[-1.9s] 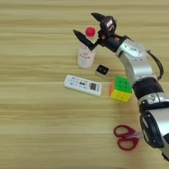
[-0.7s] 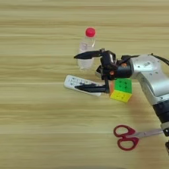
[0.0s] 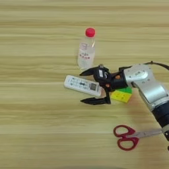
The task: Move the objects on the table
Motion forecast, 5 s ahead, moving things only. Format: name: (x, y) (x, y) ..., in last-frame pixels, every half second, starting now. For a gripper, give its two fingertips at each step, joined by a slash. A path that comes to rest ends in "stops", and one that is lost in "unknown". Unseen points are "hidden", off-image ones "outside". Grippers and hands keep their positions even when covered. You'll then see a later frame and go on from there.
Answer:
white remote control: (83, 85) (83, 85) (83, 87) (83, 92) (77, 87) (87, 41) (111, 12) (121, 11) (120, 27) (117, 42) (116, 54)
black two-finger gripper: (80, 101)/(79, 75) (80, 99)/(80, 77) (79, 98)/(80, 80) (79, 101)/(79, 85) (73, 98)/(72, 79) (85, 54)/(87, 37) (102, 11)/(110, 1) (112, 11)/(123, 6) (112, 31)/(123, 24) (109, 46)/(119, 39) (109, 59)/(117, 51)

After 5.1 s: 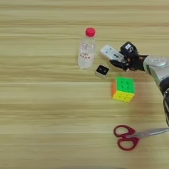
white remote control: (116, 56) (120, 67) (121, 67) stops
Rubik's cube: (123, 90) (123, 90) (123, 90) (122, 90) (122, 90) (122, 90) (122, 90) (119, 81) (115, 72) (126, 34) (145, 22)
black two-finger gripper: (109, 61)/(117, 53) (114, 71)/(120, 62) (112, 68)/(116, 53) (109, 65)/(111, 44) (108, 66)/(108, 41) (111, 84)/(111, 60) (114, 102)/(113, 79) (111, 92)/(113, 71) (108, 82)/(112, 63) (114, 39)/(126, 28) (132, 22)/(148, 16)

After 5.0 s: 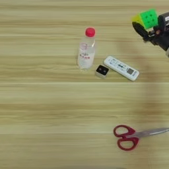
Rubik's cube: (145, 22) (145, 36) (144, 50) (143, 59) (143, 62) (143, 63) stops
black two-finger gripper: (132, 22)/(148, 16) (133, 38)/(148, 31) (133, 54)/(147, 45) (133, 63)/(147, 53) (132, 66)/(148, 54) (131, 60)/(151, 47) (129, 48)/(149, 36) (125, 64)/(133, 45) (121, 79)/(118, 54) (124, 102)/(115, 73) (134, 129)/(119, 99)

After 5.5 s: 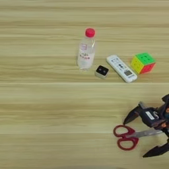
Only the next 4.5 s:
red-handled scissors: (140, 136) (140, 135) (138, 133) (130, 127) (122, 121) (117, 111) (115, 97) (115, 92) stops
black two-finger gripper: (143, 157)/(124, 124) (137, 151)/(120, 119) (131, 145)/(117, 115) (123, 136)/(113, 113) (115, 127)/(109, 111) (111, 115)/(108, 104) (109, 100)/(108, 95) (110, 98)/(110, 91) (116, 93)/(114, 79) (128, 51)/(131, 34)

